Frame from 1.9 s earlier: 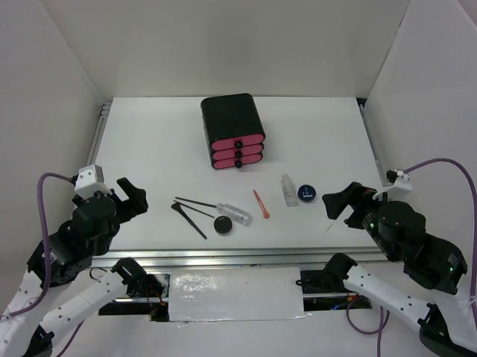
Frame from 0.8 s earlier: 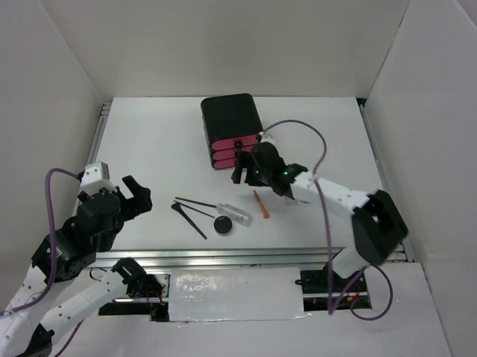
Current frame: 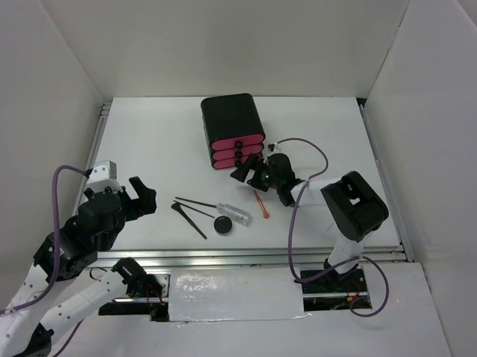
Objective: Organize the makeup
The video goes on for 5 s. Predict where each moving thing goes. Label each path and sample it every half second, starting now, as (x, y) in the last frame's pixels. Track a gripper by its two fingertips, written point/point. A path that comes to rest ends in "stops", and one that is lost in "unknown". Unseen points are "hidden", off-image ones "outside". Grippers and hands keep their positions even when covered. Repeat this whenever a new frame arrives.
pink drawer with black knob: (237, 158) (237, 158) (237, 158) (238, 157) (240, 161) (243, 166) stops
clear bottle with blue label: (235, 214) (235, 214) (235, 214) (235, 214) (235, 214) (235, 214) (235, 214) (235, 214) (234, 214) (238, 210) (249, 184)
robot's right gripper: (232, 175)/(247, 181) (234, 163)/(245, 172) (238, 165)/(245, 173) (236, 160)/(241, 166) (238, 163)/(241, 166) (245, 175)/(249, 179) (236, 171)/(251, 176) (231, 205)/(246, 200) (234, 216)/(247, 210) (237, 218)/(246, 214) (238, 188)/(249, 188)

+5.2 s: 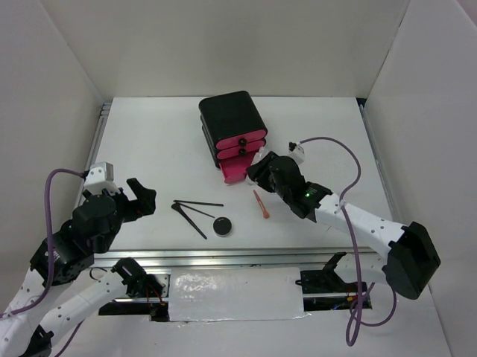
clear bottle with blue label: (256, 167) (251, 165) (247, 164) (243, 164) (246, 168) stops
clear spray bottle: hidden hidden (289, 190) (289, 190) (289, 190) (289, 190) (287, 190) (285, 188) (282, 174) (270, 157) (248, 162)
robot's right gripper: (248, 169)/(256, 175) (240, 156)/(245, 166) (243, 161)/(247, 171) (240, 156)/(247, 171) (257, 142)/(270, 156) (280, 184)/(298, 189) (281, 190)/(295, 192) (280, 194)/(291, 195) (280, 173)/(292, 177) (266, 155)/(272, 163) (241, 161)/(245, 171)

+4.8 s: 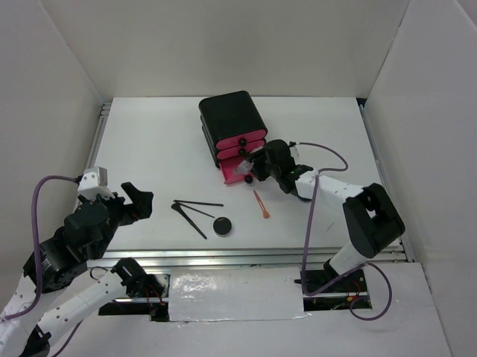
pink drawer with black knob: (244, 168) (244, 168) (244, 169) (244, 170) (244, 170) (244, 170) (244, 168) (243, 166) (241, 163) (239, 160) (238, 158)
clear bottle with blue label: (246, 168) (246, 168) (246, 169) (247, 170) (247, 170) (247, 170) (245, 168) (244, 166) (242, 161) (240, 158) hidden
robot's right gripper: (245, 157)/(250, 167) (239, 159)/(243, 168) (236, 153)/(243, 173) (242, 146)/(250, 167) (257, 182)/(263, 191) (251, 181)/(257, 187) (248, 176)/(254, 182) (248, 174)/(253, 178) (245, 170)/(250, 174) (241, 162)/(246, 167) (241, 158)/(245, 163)

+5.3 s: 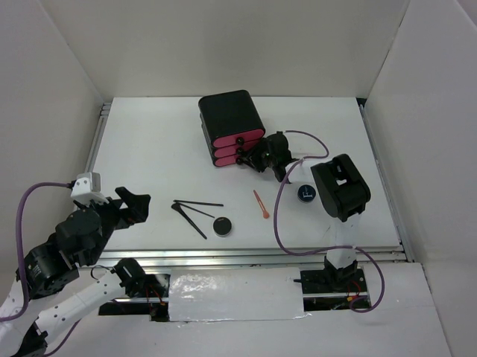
pink drawer with black knob: (238, 147) (238, 147) (238, 147) (238, 147) (238, 147) (238, 147) (238, 147) (238, 149) (241, 154) stops
robot's right gripper: (241, 155)/(245, 161) (243, 161)/(248, 166) (245, 151)/(256, 163) (239, 146)/(245, 155) (238, 152)/(243, 160) (236, 150)/(241, 158) (237, 150)/(240, 156) (238, 149)/(241, 154) (245, 161)/(247, 165) (246, 162)/(253, 174) (206, 181)/(227, 184)

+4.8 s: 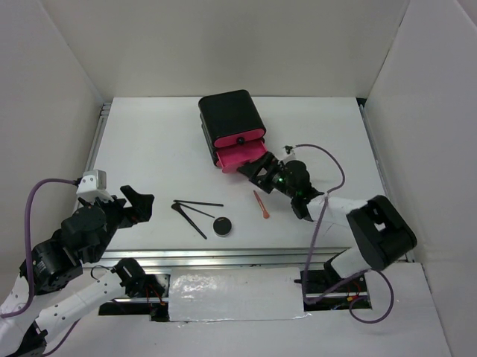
round black-lidded jar: (222, 227) (222, 227) (222, 227) (225, 225) hidden hidden hidden hidden (233, 158) stops
robot's right gripper: (238, 169)/(249, 178) (206, 218)/(230, 211) (221, 227)/(243, 218) (220, 226)/(237, 219) (225, 172)/(243, 168) (226, 153)/(244, 150) (227, 156)/(244, 153) (225, 158)/(249, 154) (273, 149)/(296, 158) (294, 184)/(315, 194) (296, 184)/(317, 195)

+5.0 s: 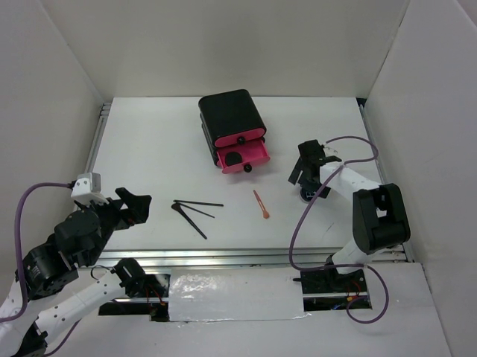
pink drawer with black knob: (243, 157) (243, 157) (243, 157) (243, 157) (243, 157) (243, 157) (243, 157) (243, 157) (243, 157) (242, 153) (239, 147)
round navy jar with white F: (309, 193) (308, 193) (309, 193) (300, 184) hidden hidden hidden (250, 155) (250, 154) (249, 150) hidden
robot's right gripper: (296, 184)/(317, 195) (296, 187)/(317, 197) (298, 189)/(319, 199) (291, 184)/(308, 190) (251, 144)/(270, 146) (245, 150)/(263, 150) (241, 151)/(265, 150) (251, 170)/(263, 173) (247, 178)/(253, 181) (243, 167)/(247, 170) (237, 152)/(242, 155)

